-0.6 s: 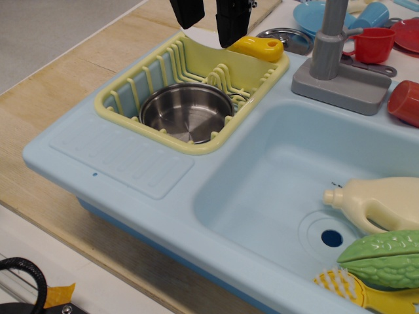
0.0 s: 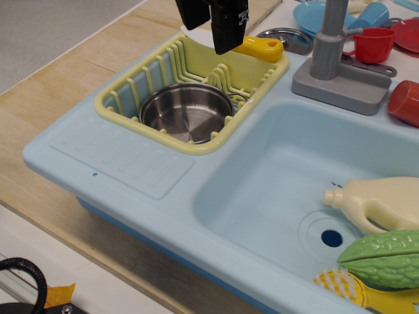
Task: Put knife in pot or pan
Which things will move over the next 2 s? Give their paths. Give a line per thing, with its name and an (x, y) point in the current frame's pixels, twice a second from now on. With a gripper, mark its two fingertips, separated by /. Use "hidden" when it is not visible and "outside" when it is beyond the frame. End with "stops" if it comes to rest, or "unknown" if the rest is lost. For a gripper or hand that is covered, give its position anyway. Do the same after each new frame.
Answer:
yellow-handled toy knife: (236, 43) (236, 43) (236, 43) (234, 43) (227, 41)
black robot gripper: (195, 27)/(225, 50) (225, 24)/(237, 56) (249, 31)/(253, 63) (257, 39)/(260, 64) (258, 48)/(260, 58)

